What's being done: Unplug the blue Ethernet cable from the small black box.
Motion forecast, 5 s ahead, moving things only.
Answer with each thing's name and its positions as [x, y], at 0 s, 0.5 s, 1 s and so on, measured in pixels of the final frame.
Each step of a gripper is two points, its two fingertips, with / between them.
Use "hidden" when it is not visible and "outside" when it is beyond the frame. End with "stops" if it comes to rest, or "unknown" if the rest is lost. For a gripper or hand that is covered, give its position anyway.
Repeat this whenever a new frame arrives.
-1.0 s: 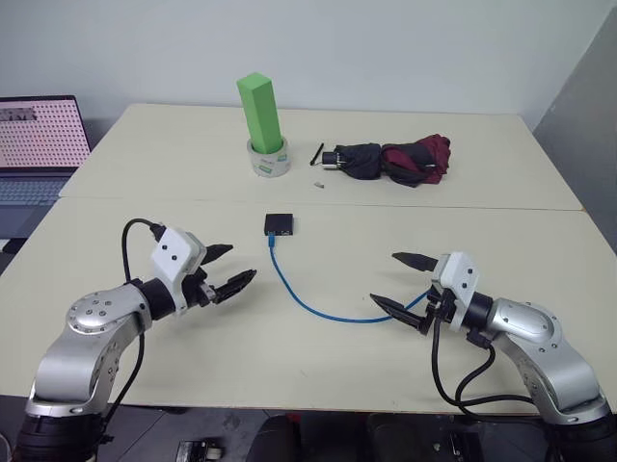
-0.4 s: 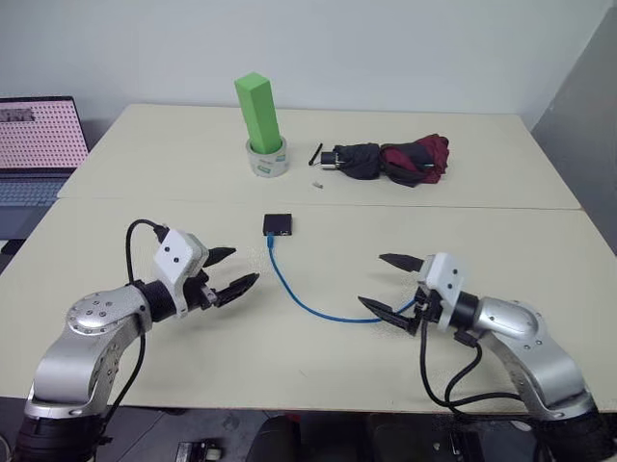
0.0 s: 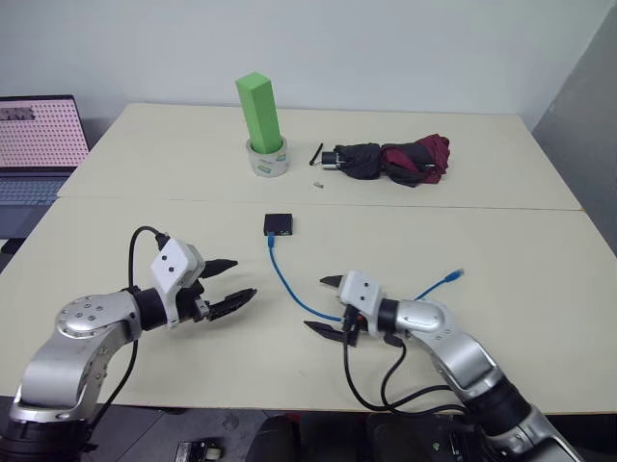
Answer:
small black box: [279, 224] [279, 224] [281, 227] [298, 243] [315, 254] [326, 260] [309, 265] [300, 262] [300, 262] [304, 266] [309, 270]
blue Ethernet cable: [345, 319] [345, 319] [371, 312] [411, 310] [441, 309] [456, 312] [446, 301] [440, 295] stops
left gripper: [238, 262]/[257, 290] [224, 259]/[241, 289] [236, 254]/[253, 284] [246, 260]/[261, 291] [256, 268]/[270, 300] [263, 269]/[277, 298] [289, 258]/[301, 280] [303, 254]/[310, 270] [305, 257]/[309, 269] [310, 263]/[312, 274] [313, 269]/[314, 280]
right gripper: [319, 280]/[304, 321] [300, 284]/[288, 309] [334, 291]/[330, 295] [349, 279]/[343, 288] [342, 265]/[334, 280] [341, 266]/[336, 275] [327, 267]/[329, 277] [320, 261]/[322, 273] [320, 261]/[321, 275] [341, 261]/[337, 293] [341, 265]/[335, 295]

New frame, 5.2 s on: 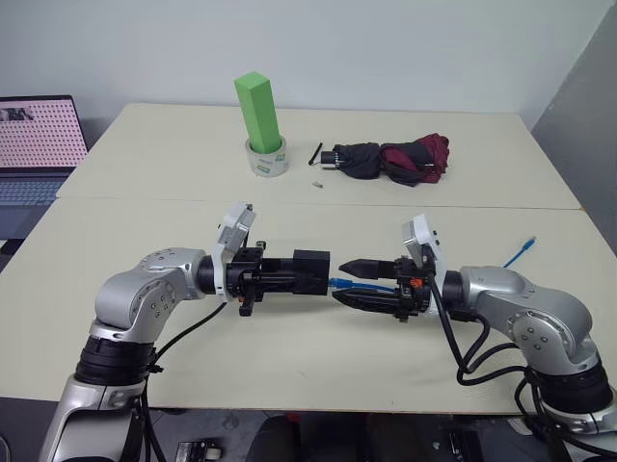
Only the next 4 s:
small black box: [311, 272] [309, 274] [310, 278] [313, 279] [309, 273] [295, 255] [268, 247] [239, 241] [220, 238]
blue Ethernet cable: [443, 292] [443, 297] [443, 304] [447, 309] [451, 308] [489, 306] [503, 306] [508, 307] [511, 308]
left gripper: [314, 270]/[314, 282] [313, 272]/[313, 283] [314, 276]/[314, 287] [316, 276]/[316, 288] [313, 270]/[313, 282] [301, 252]/[302, 263] [272, 242]/[276, 251] [239, 235]/[247, 243] [218, 232]/[230, 240]
right gripper: [338, 268]/[332, 294] [334, 276]/[330, 290] [333, 284]/[331, 290] [338, 285]/[336, 291] [343, 276]/[341, 282] [399, 236]/[396, 242] [392, 229]/[385, 244] [366, 233]/[355, 258] [350, 235]/[336, 267]

